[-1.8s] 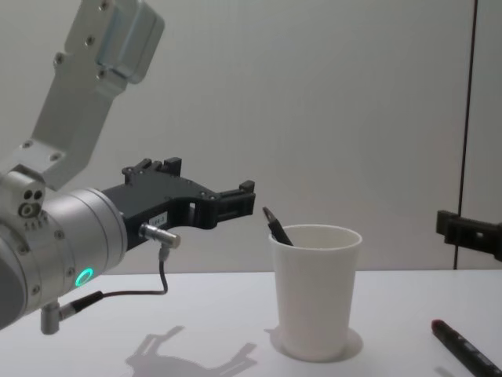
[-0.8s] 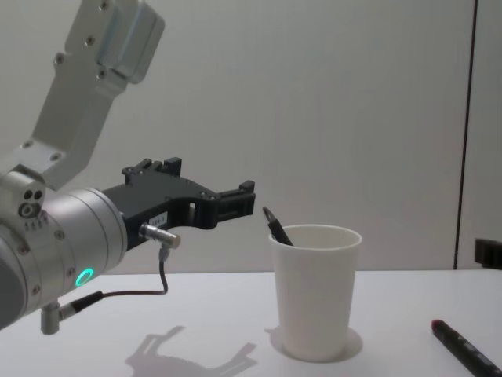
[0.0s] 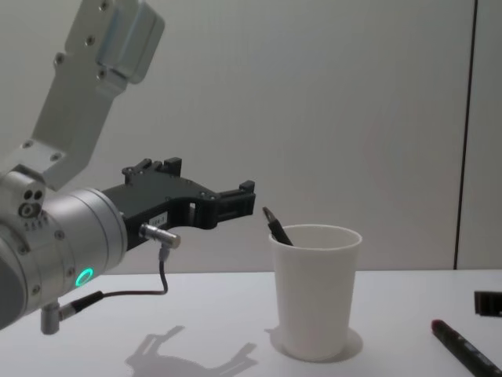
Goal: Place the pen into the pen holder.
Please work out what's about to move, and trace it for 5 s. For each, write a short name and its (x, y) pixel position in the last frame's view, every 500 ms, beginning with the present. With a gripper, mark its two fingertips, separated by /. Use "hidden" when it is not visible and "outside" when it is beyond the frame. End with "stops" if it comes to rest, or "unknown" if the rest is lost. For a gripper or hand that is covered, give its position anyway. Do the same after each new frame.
black marker pen with red ends: (479, 363) (479, 363) (479, 363) (479, 363) (479, 363) (479, 363) (479, 363) (479, 363) (479, 363) (477, 357) (473, 346)
right gripper: (480, 303)/(500, 295) (472, 323)/(500, 316) (459, 337)/(500, 329) (444, 343)/(500, 335) (434, 350)/(500, 341) (426, 349)/(497, 341) (423, 348)/(493, 340) (424, 351)/(494, 343) (432, 352)/(485, 346) (440, 345)/(475, 340) (443, 333)/(468, 328)

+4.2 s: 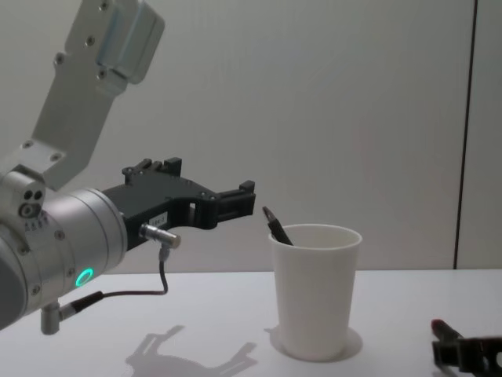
black marker pen with red ends: (479, 363) (475, 352) (471, 342) (466, 297) (459, 229) (433, 151) (389, 125) (350, 137) (328, 150) (315, 161) (307, 170)
right gripper: (438, 353)/(478, 347) (441, 340)/(472, 335) (445, 328)/(465, 324) (444, 282)/(461, 277) (439, 214)/(458, 207) (416, 138)/(436, 129) (373, 112)/(393, 101) (334, 123)/(352, 113) (311, 136)/(329, 127) (299, 146)/(316, 138) (292, 155)/(310, 147)

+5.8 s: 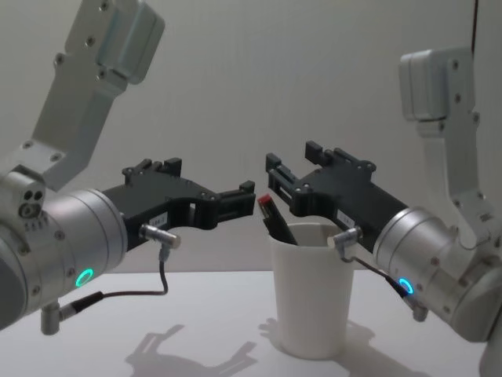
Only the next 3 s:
right gripper: (272, 163)/(313, 151) (268, 162)/(330, 146) (304, 137)/(372, 127) (363, 116)/(435, 111) (387, 123)/(462, 119) (416, 175)/(487, 166) (434, 206)/(500, 194)

